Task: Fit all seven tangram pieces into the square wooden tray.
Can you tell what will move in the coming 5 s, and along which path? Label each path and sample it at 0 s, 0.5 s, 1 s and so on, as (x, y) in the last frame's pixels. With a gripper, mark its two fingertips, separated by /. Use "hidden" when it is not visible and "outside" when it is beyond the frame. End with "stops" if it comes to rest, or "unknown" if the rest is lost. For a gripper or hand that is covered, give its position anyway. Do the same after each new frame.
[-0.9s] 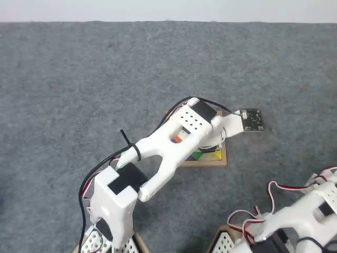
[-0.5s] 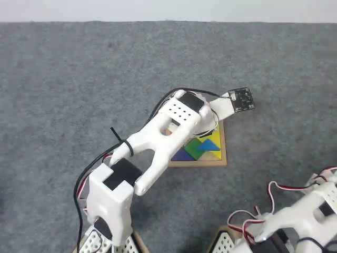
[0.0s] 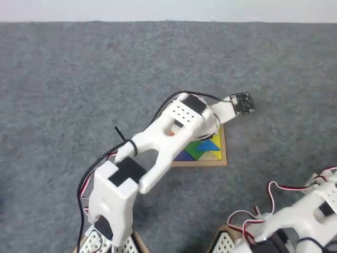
small blue triangle: (208, 146) (209, 147) (211, 153) (210, 157) (210, 157) (210, 157) (210, 158) (210, 158) hidden hidden (208, 153)
left gripper: (201, 138)/(198, 132) (203, 142)/(201, 137) (204, 146)/(202, 141) (206, 150)/(204, 145) (213, 150)/(211, 145) (209, 153)/(207, 148) (206, 151)/(204, 146) (211, 155)/(208, 150) (213, 162)/(211, 157) (208, 151)/(205, 147) (197, 134)/(194, 130)

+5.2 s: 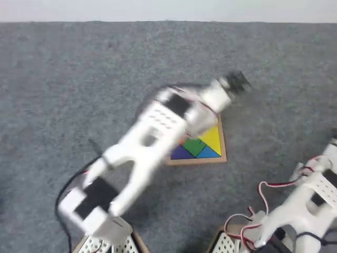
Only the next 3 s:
left gripper: (193, 126)/(190, 123) (108, 132)/(103, 130) (105, 156)/(100, 155) (107, 166)/(102, 164) (110, 176)/(105, 174) stops
right gripper: (316, 178)/(311, 175) (278, 161)/(272, 160) (266, 161)/(261, 161) (262, 167)/(257, 167) (258, 173)/(253, 174) stops

